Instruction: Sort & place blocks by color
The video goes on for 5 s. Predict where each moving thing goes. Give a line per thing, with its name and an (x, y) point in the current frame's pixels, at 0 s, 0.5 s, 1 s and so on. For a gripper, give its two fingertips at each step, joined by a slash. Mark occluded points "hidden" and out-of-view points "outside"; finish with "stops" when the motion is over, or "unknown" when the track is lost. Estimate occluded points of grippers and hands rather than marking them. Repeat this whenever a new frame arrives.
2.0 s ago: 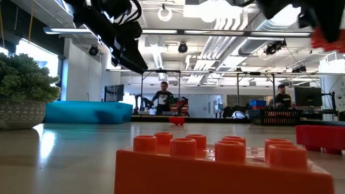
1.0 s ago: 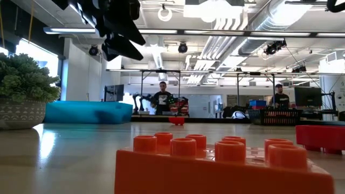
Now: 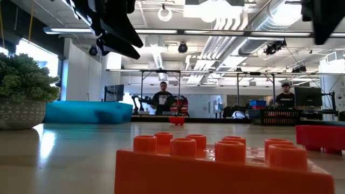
large red block: (325, 138) (325, 138) (327, 136) (330, 134) (334, 136) (290, 113) (215, 75) (172, 49) (158, 44) (151, 51) (139, 66)
robot's left gripper: (141, 58)/(144, 49) (143, 65)/(146, 61) (143, 68)/(147, 65) (143, 70)/(147, 67) (143, 70)/(147, 67) (143, 70)/(147, 67) (147, 66)/(146, 57) (149, 50)/(144, 36) (156, 46)/(152, 33) (159, 45)/(158, 40) (156, 52)/(156, 50)
robot's right gripper: (332, 25)/(326, 44) (282, 40)/(294, 56) (312, 87)/(325, 97) (332, 135)/(344, 137) outside outside (227, 81)/(232, 85) (174, 49)/(177, 54) (157, 42)/(160, 47) (159, 49)/(161, 53) (162, 55)/(166, 62)

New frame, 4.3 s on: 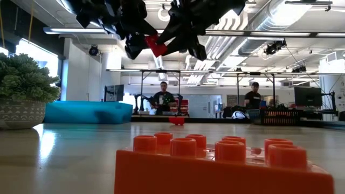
large red block: (156, 45) (144, 60) (131, 75) (119, 91) hidden hidden hidden hidden hidden hidden hidden
robot's left gripper: (159, 46)/(157, 35) (158, 48)/(157, 44) (143, 70)/(144, 68) (121, 85)/(122, 84) (100, 90)/(104, 91) (97, 91)/(103, 92) (101, 92)/(106, 91) (106, 74)/(110, 71) (108, 67)/(111, 63) stops
robot's right gripper: (158, 46)/(160, 51) (162, 53)/(164, 57) (167, 60)/(172, 69) (174, 66)/(180, 73) (177, 68)/(182, 74) (169, 61)/(175, 70) (152, 29)/(160, 48) outside/(142, 5) outside outside outside

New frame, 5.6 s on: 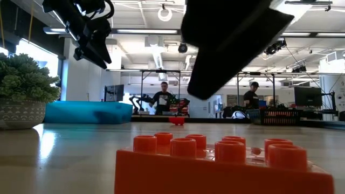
long orange block: (221, 171) (218, 173) (215, 175) (223, 168) (232, 133) (281, 74) (315, 51) (342, 48) hidden hidden hidden
robot's left gripper: (108, 67)/(112, 63) (108, 67)/(112, 63) (108, 67)/(111, 63) (108, 67)/(111, 63) (108, 67)/(111, 63) (108, 67)/(111, 63) (109, 66)/(111, 63) (118, 58)/(121, 52) (127, 41)/(127, 31) (122, 32)/(121, 18) (115, 26)/(114, 9)
robot's right gripper: (199, 54)/(199, 95) (189, 82)/(198, 112) outside outside (229, 140)/(238, 139) (292, 70)/(295, 70) (331, 62)/(328, 62) outside outside outside outside

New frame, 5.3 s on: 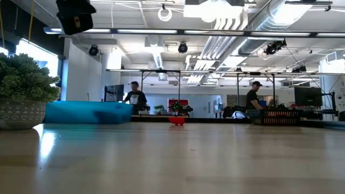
robot's left gripper: (100, 18)/outside (73, 29)/(63, 3) (59, 58)/(45, 32) (62, 65)/(33, 34) (68, 76)/(32, 49) (60, 93)/(5, 70) (37, 120)/outside (33, 148)/outside (39, 162)/outside (52, 154)/(22, 156) (146, 90)/(142, 83)
robot's right gripper: outside outside (328, 23)/(338, 33) (307, 28)/(321, 37) (299, 26)/(314, 36) (294, 24)/(310, 35) (293, 22)/(308, 34) (290, 19)/(306, 33) (289, 19)/(305, 32) (283, 14)/(300, 29) outside/(264, 17)

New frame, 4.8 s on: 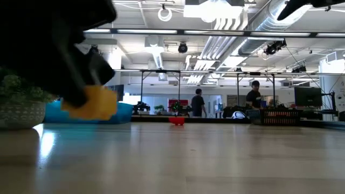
yellow block: (91, 103) (137, 57) (183, 11) (195, 4) (195, 11) (202, 28) (214, 49) (228, 67) (243, 76) (251, 85) (259, 93)
robot's left gripper: (115, 118)/(104, 114) (175, 54)/(177, 47) (193, 14)/(195, 6) (195, 16)/(198, 12) (196, 12)/(200, 8) (193, 19)/(197, 17) (187, 33)/(194, 30) (181, 56)/(184, 55) (174, 77)/(175, 76) (179, 86)/(180, 85) (179, 99)/(178, 99)
robot's right gripper: (262, 1)/(280, 21) outside/(239, 13) outside/(211, 10) outside/(206, 13) (192, 5)/(199, 19) (191, 20)/(194, 26) (206, 50)/(208, 53) (225, 70)/(229, 70) (241, 76)/(245, 76) (256, 80)/(260, 80) (262, 94)/(266, 94)

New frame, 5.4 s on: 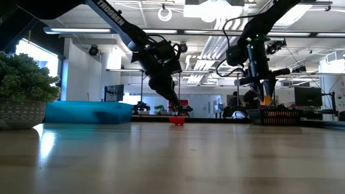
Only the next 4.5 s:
small red block: (177, 121) (177, 121) (177, 121) (177, 121) (175, 116) (167, 100) (140, 82) (123, 88) hidden hidden
robot's left gripper: (179, 100)/(178, 101) (176, 109)/(175, 109) (178, 109)/(176, 110) (176, 118)/(175, 120) (179, 119)/(178, 120) (169, 106)/(168, 106) (142, 77)/(142, 77) (116, 95)/(118, 95) (116, 98)/(120, 98) (126, 76)/(131, 73)
robot's right gripper: (264, 102)/(268, 101) (261, 102)/(269, 100) (256, 102)/(267, 100) (254, 103)/(265, 100) (254, 103)/(265, 101) (252, 103)/(263, 102) (245, 103)/(256, 102) (240, 102)/(251, 102) (232, 101)/(243, 102) (222, 86)/(233, 89)

